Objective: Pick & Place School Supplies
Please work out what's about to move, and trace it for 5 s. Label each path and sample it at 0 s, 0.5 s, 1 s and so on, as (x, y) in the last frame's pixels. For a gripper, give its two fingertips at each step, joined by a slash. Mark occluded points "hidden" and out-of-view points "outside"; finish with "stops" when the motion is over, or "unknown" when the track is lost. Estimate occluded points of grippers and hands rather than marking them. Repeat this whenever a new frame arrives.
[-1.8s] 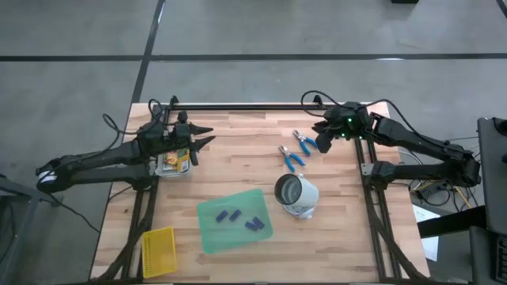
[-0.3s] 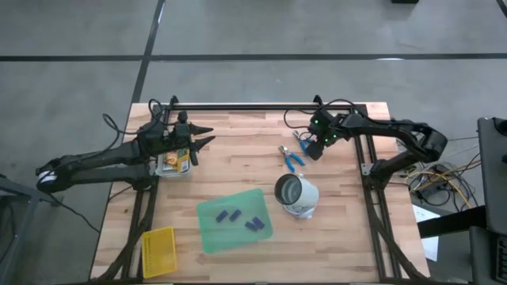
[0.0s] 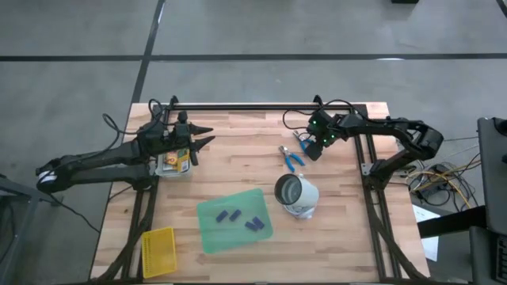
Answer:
blue-handled pliers: (304, 142) (304, 142) (303, 143) (302, 139) (299, 130) (295, 120) (288, 124) (268, 121) (236, 113) (217, 113) (218, 111)
robot's left gripper: (212, 128)/(214, 135) (212, 128)/(214, 135) (212, 128)/(214, 135) (212, 128)/(214, 135) (212, 128)/(214, 135) (212, 128)/(214, 135) (212, 128)/(214, 135) (209, 119)/(210, 125) (213, 122)/(214, 128) (217, 122)/(219, 130) (220, 121)/(222, 128)
robot's right gripper: (310, 149)/(315, 143) (311, 151)/(315, 146) (312, 149)/(313, 149) (312, 146)/(313, 146) (308, 130)/(309, 129) (299, 120)/(300, 119) (291, 128)/(291, 126) (275, 120)/(275, 119) (240, 109)/(241, 107) (226, 112)/(227, 110) (226, 111)/(227, 109)

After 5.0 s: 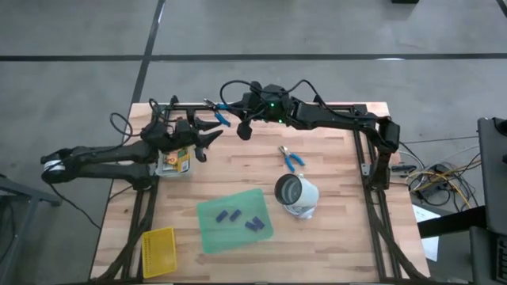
blue-handled pliers: (218, 111) (218, 112) (217, 114) (217, 116) (217, 118) (217, 118) (217, 118) (217, 118) (216, 118) (207, 123) (197, 150)
robot's left gripper: (220, 121)/(222, 128) (217, 115)/(220, 122) (220, 122)/(222, 129) (223, 121)/(224, 128) (224, 122)/(225, 127) (225, 124)/(225, 127) (224, 124)/(225, 127) (225, 124)/(225, 127) (224, 125)/(225, 128) (211, 133)/(212, 135) (198, 158)/(199, 161)
robot's right gripper: (226, 111)/(227, 109) (227, 110)/(227, 108) (226, 109)/(227, 107) (224, 116)/(224, 114) (224, 116)/(224, 114) (224, 118)/(224, 115) (223, 120)/(225, 113) (222, 120)/(225, 109) (233, 119)/(237, 107) (241, 119)/(245, 105) (237, 122)/(240, 109)

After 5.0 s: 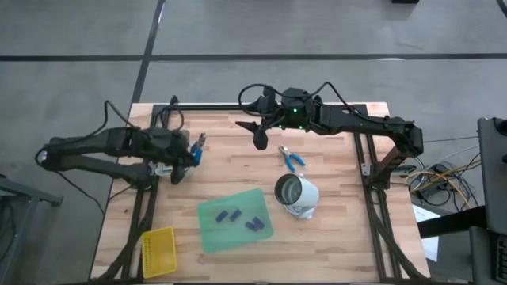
blue-handled pliers: (197, 150) (185, 164) (177, 184) (174, 211) (165, 232) (157, 242) (160, 241) (162, 240) (161, 244) stops
robot's left gripper: (198, 158)/(199, 161) (186, 174)/(187, 177) (177, 196)/(178, 198) (178, 221)/(180, 222) (171, 251)/(174, 253) (157, 255)/(159, 256) (155, 258)/(157, 260) (165, 256)/(167, 258) (157, 267)/(159, 269) (153, 267)/(155, 269) (156, 262)/(158, 264)
robot's right gripper: (237, 122)/(240, 109) (261, 119)/(266, 108) (273, 120)/(277, 110) (271, 129)/(275, 118) (271, 132)/(274, 121) (271, 133)/(274, 123) (270, 138)/(272, 128) (270, 138)/(272, 127) (265, 142)/(268, 131) (257, 144)/(259, 133) (266, 137)/(268, 125)

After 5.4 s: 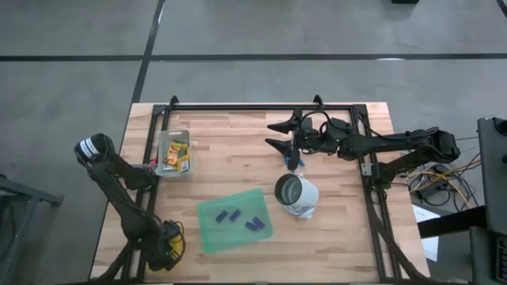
blue-handled pliers: (167, 241) (174, 241) (178, 241) (179, 241) (182, 243) (183, 246) stops
yellow plastic basket: (166, 249) (172, 246) (177, 245) stops
robot's left gripper: (164, 253)/(165, 256) (169, 248)/(171, 251) (172, 252)/(174, 255) (173, 256)/(175, 258) (180, 260)/(183, 261) (185, 263)/(187, 264) (181, 261)/(184, 262) (180, 258)/(184, 260) (178, 258)/(184, 261) (201, 220)/(205, 221) (221, 176)/(226, 179)

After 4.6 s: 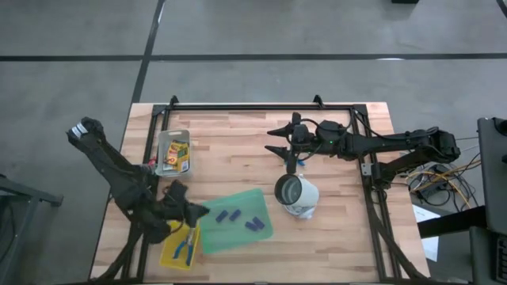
robot's left gripper: (206, 208)/(209, 210) (222, 164)/(227, 168) (233, 132)/(237, 137) (233, 125)/(236, 131) (233, 124)/(235, 130) (239, 118)/(242, 124) stops
robot's right gripper: (265, 146)/(267, 134) (269, 145)/(271, 131) (293, 138)/(295, 123) (299, 135)/(303, 123) (307, 143)/(313, 133) (302, 149)/(308, 142) (300, 159)/(306, 154) (297, 161)/(303, 156) (294, 160)/(301, 155) (294, 160)/(300, 155) (298, 163)/(302, 157)

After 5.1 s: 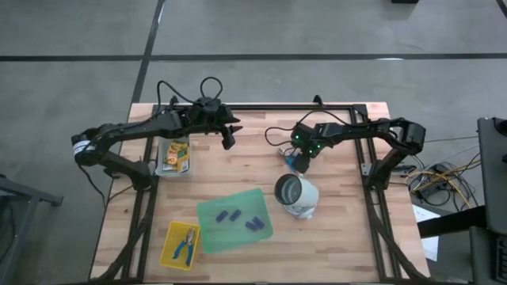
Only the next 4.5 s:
blue-handled pliers: (291, 159) (291, 159) (288, 148) (271, 124) (265, 106) (262, 90) (259, 74) (252, 80) (249, 85) (248, 86)
robot's left gripper: (239, 119)/(241, 125) (239, 119)/(241, 125) (239, 119)/(242, 125) (243, 112)/(246, 118) (246, 107)/(249, 113) (250, 98)/(252, 104) (250, 99)/(252, 106) (250, 93)/(252, 99) stops
robot's right gripper: (298, 162)/(301, 157) (300, 160)/(301, 159) (297, 151)/(297, 150) (282, 131)/(283, 130) (275, 98)/(275, 97) (266, 81)/(267, 80) (268, 75)/(269, 74) (262, 78)/(263, 77) (259, 81)/(259, 79) (257, 82)/(258, 81)

